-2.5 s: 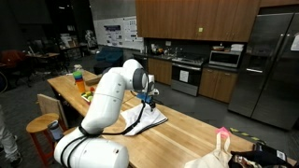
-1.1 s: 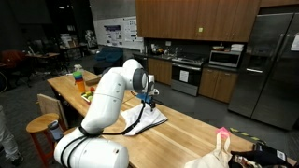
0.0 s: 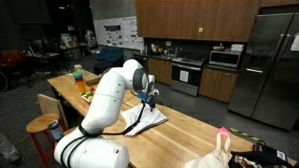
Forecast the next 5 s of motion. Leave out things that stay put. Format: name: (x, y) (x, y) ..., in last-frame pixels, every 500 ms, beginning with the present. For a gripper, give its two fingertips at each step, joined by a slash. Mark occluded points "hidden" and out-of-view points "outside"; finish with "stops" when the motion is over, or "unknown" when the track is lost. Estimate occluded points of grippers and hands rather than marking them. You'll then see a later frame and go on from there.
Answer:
white cloth with dark trim: (143, 119) (143, 119) (143, 119) (142, 120) (142, 120) (142, 120) (142, 120) (142, 120) (141, 120) (140, 120) (139, 113)
gripper: (151, 111)/(145, 108) (152, 109)/(148, 104) (148, 115)/(144, 111) (148, 115)/(143, 112) (148, 115)/(143, 112) (147, 115)/(144, 112) (148, 115)/(143, 112) (147, 116)/(143, 112) (142, 116)/(140, 114) (143, 113)/(142, 113) (145, 102)/(145, 102)

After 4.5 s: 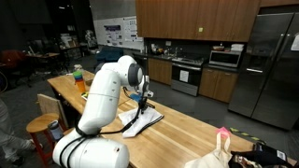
white cloth with dark trim: (140, 120) (139, 113) (140, 106) (140, 100) (141, 94) (143, 89) (147, 86) (150, 87) (153, 87) (152, 88) (148, 92)
gripper: (142, 114)/(142, 113) (145, 103)/(145, 103) (137, 100)/(136, 100) (132, 93)/(132, 93) (140, 83)/(140, 83) (143, 76)/(142, 76) (146, 78)/(146, 77) (150, 79)/(150, 79) (151, 78)/(151, 77) (151, 78)/(151, 78) (147, 82)/(147, 82)

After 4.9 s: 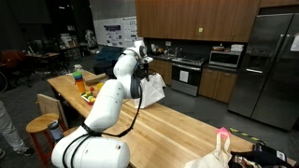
white cloth with dark trim: (149, 91) (145, 95) (141, 99) (137, 103) (135, 104) (135, 103) (136, 103) (139, 100) stops
gripper: (148, 81)/(148, 81) (143, 85)/(143, 85) (143, 86)/(143, 86) (140, 89)/(139, 90) (140, 90)/(139, 90) (140, 90)/(139, 90) (139, 88)/(139, 88) (141, 86)/(140, 86) stops

